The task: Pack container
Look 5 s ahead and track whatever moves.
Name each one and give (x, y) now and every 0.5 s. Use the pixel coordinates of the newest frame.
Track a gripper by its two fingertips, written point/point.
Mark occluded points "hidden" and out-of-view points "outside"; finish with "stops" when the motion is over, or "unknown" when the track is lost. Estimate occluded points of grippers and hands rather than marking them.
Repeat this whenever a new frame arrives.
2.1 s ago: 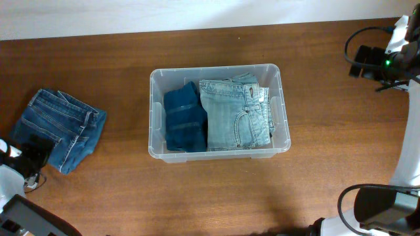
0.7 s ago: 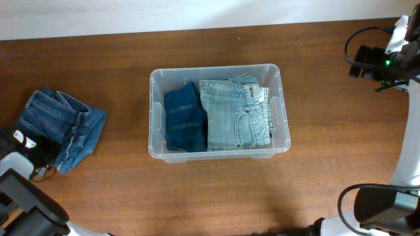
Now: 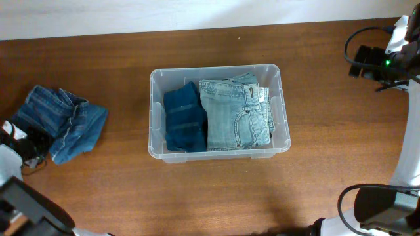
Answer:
medium blue folded jeans: (59, 124) (62, 105) (137, 73) (202, 53) (217, 81) (208, 100) (200, 110) (195, 113) stops
robot's left gripper: (51, 141)/(53, 139) (51, 109)/(54, 106) (114, 41)/(117, 39) (193, 57)/(196, 57) (213, 81)/(216, 81) (199, 98)/(202, 98) (175, 114)/(189, 113) (159, 93)/(182, 93) (190, 76)/(190, 76) (200, 87)/(200, 87) (208, 82)/(208, 82)

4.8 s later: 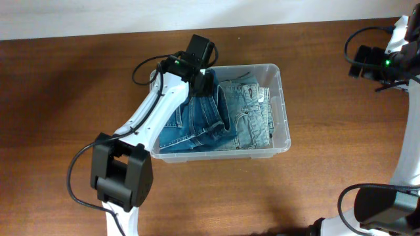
robot's left gripper: (200, 86)/(200, 86) (225, 97)/(225, 97) (223, 117)/(223, 117) (212, 107)/(214, 107) (160, 116)/(163, 116) (94, 153)/(142, 151) (93, 164)/(141, 163) (94, 169)/(141, 168) (123, 160)/(161, 158) (137, 149)/(170, 148) (132, 154)/(162, 151)

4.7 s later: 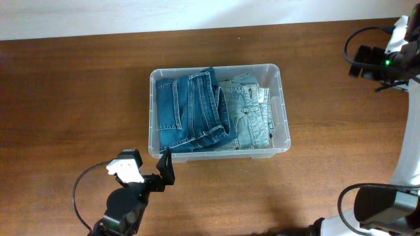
robot's left gripper: (136, 151)/(168, 149) (127, 156)/(157, 151) (114, 163)/(144, 154) (102, 161)/(137, 155) stops
robot's right gripper: (355, 69)/(394, 81) (355, 69)/(394, 81) (355, 69)/(394, 81) (355, 69)/(394, 81) (355, 69)/(394, 81) (355, 69)/(394, 81) (355, 69)/(394, 81) (348, 67)/(386, 78) (311, 72)/(359, 71) (326, 136)/(379, 132) (308, 156)/(352, 151)

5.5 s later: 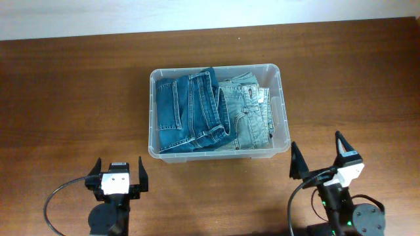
robot's right gripper: (292, 141)/(331, 135) (292, 136)/(329, 131) (290, 137)/(325, 132) (285, 143)/(318, 140) stops

